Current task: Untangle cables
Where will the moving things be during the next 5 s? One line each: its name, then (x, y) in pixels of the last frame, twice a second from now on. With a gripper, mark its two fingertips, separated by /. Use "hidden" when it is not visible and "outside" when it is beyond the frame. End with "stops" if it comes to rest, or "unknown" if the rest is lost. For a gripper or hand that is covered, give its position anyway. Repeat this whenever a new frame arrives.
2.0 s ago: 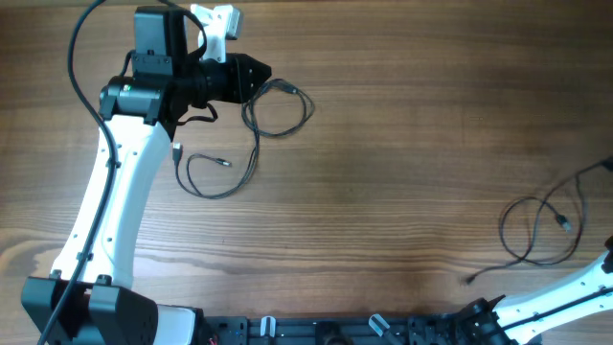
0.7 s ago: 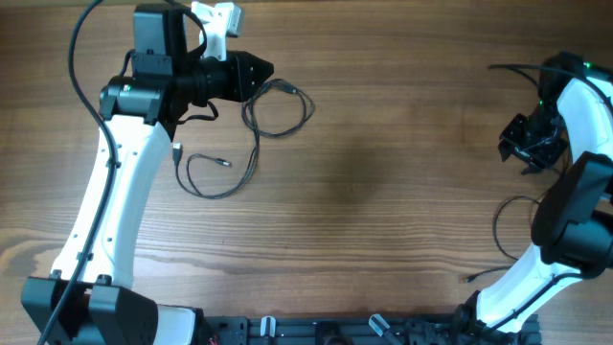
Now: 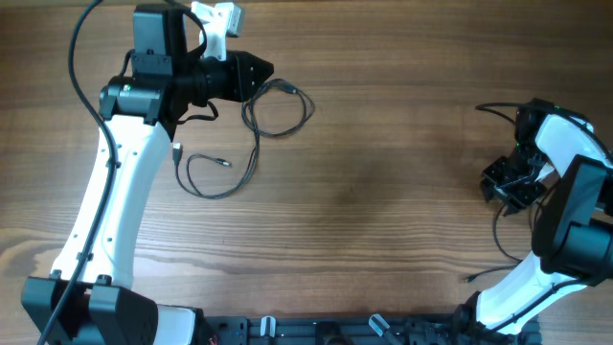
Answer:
robot's right gripper: (491, 202)/(506, 214) (501, 203)/(518, 218) (507, 202)/(521, 215) (512, 208)/(516, 210) (511, 216)/(516, 220) (506, 205)/(523, 223) (510, 193)/(527, 212) (508, 198)/(526, 217) (513, 194)/(534, 218) (527, 201)/(549, 229) (537, 200)/(557, 228)

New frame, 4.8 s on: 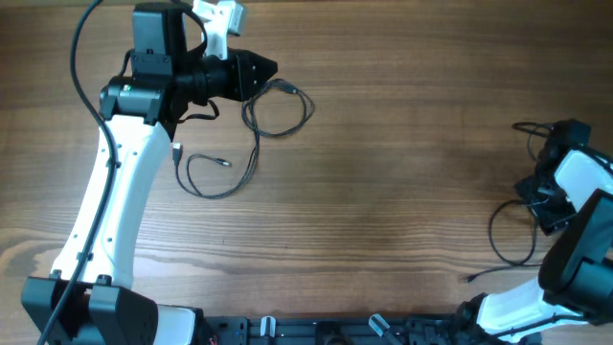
black USB cable: (537, 210) (537, 210) (536, 209) (531, 208) (520, 208) (507, 210) (524, 176) (549, 168) (567, 193) (585, 217) (587, 234)
robot's right gripper: (534, 203)/(554, 231) (536, 200)/(552, 224) (533, 198)/(553, 224) (519, 185)/(542, 208) (515, 198)/(515, 199) (517, 198)/(517, 199) (551, 158)/(552, 159) outside outside outside outside

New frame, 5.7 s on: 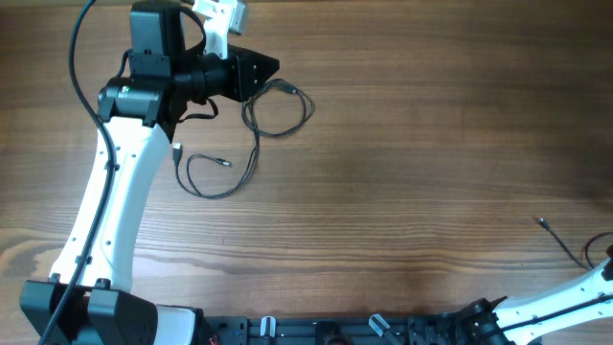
thin black cable: (251, 139) (251, 139) (251, 139) (251, 139) (251, 139) (251, 139) (251, 139) (253, 140) (256, 143) (259, 145) (265, 142)
robot's left gripper: (271, 62)/(277, 64) (226, 46)/(245, 50) (144, 67)/(172, 62) (142, 79)/(173, 74) (205, 92)/(228, 92) (207, 90)/(230, 91) (205, 91)/(225, 90) (203, 86)/(224, 85) (202, 84)/(224, 84) (203, 85)/(225, 84) (241, 84)/(271, 93)
robot's right gripper: outside outside (443, 61)/(497, 81) (314, 90)/(359, 84) (294, 86)/(334, 76) (289, 103)/(326, 94) (289, 106)/(325, 98) (297, 118)/(332, 102) (313, 115)/(315, 114) (320, 105)/(321, 104) (326, 77)/(327, 77)

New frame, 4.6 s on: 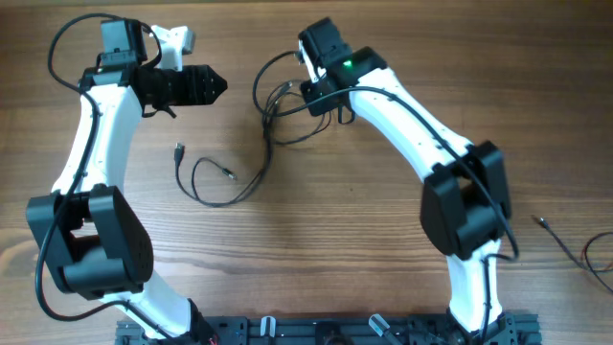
black USB cable: (256, 143) (261, 131) (267, 121) (266, 112) (264, 101) (253, 86) (229, 65) (241, 69) (240, 65) (239, 60) (223, 59)
thin black cable: (260, 146) (266, 142) (272, 138) (268, 140) (262, 142) (257, 144) (252, 145) (251, 149) (251, 149) (250, 149) (292, 138)
robot's left gripper: (204, 86)/(227, 85) (245, 82)/(274, 91) (284, 85)/(305, 97) (299, 90)/(299, 90) (265, 52)/(266, 52) (233, 33)/(234, 33) outside outside outside outside outside
robot's right gripper: (322, 94)/(322, 94) (329, 70)/(329, 69) (334, 55)/(334, 55) (339, 54)/(339, 54) (395, 39)/(395, 38) (398, 62)/(425, 61) (337, 98)/(360, 84) (313, 158)/(327, 130) (249, 187)/(273, 160) (222, 183)/(260, 172) (295, 185)/(296, 185)

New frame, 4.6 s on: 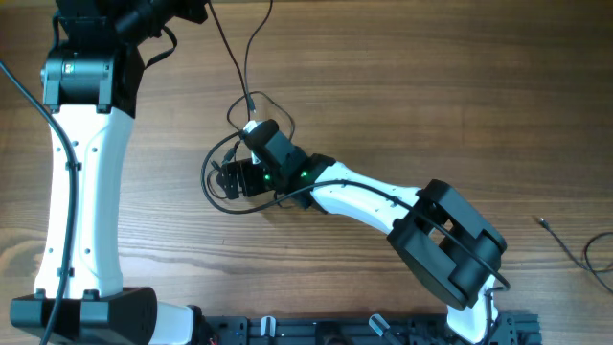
black USB cable: (239, 59) (219, 59) (226, 60) (245, 77) stops
thin black cable: (250, 149) (302, 135) (335, 126) (332, 117) (328, 110) (323, 108) (318, 106) (317, 106) (316, 106) (314, 111) (317, 115)
robot's left gripper: outside outside outside outside (257, 24)/(266, 25) (214, 39)/(224, 39) (215, 49)/(224, 49) (215, 51)/(225, 51) (218, 51)/(227, 51) (220, 53)/(229, 53) (220, 55)/(229, 55)
robot's right gripper: (220, 179)/(256, 169) (326, 173)/(326, 173) (393, 149)/(393, 149) (384, 137)/(384, 138) (376, 129)/(377, 129) (342, 118)/(376, 123) (326, 122)/(361, 127) (325, 132)/(364, 125) (320, 134)/(358, 119) (331, 128)/(354, 119) (348, 125)/(348, 125)

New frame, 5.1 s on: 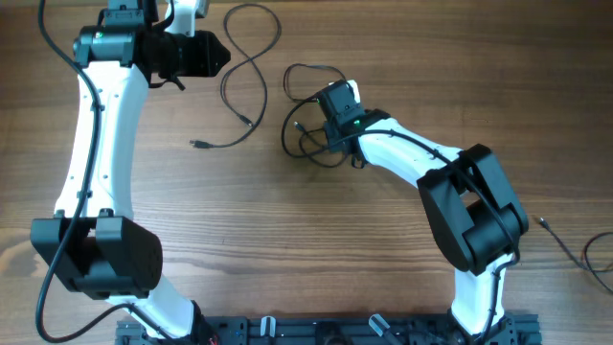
thin black cable: (319, 116) (359, 113) (431, 100) (556, 125) (592, 174) (593, 180) (592, 186) stops
robot's left gripper: (220, 56)/(229, 56) (222, 59)/(231, 59) (235, 68)/(244, 68) (271, 76)/(280, 78) (286, 81)/(295, 83) (286, 81)/(295, 83) (285, 81)/(294, 84) (254, 69)/(271, 73) (178, 53)/(207, 51) (143, 57)/(173, 51) (130, 58)/(161, 52)
robot's right gripper: (351, 127)/(351, 127) (388, 78)/(388, 78) (522, 43)/(523, 43) outside outside outside outside outside (434, 33)/(487, 41) (325, 55)/(371, 47) (253, 101)/(288, 81)

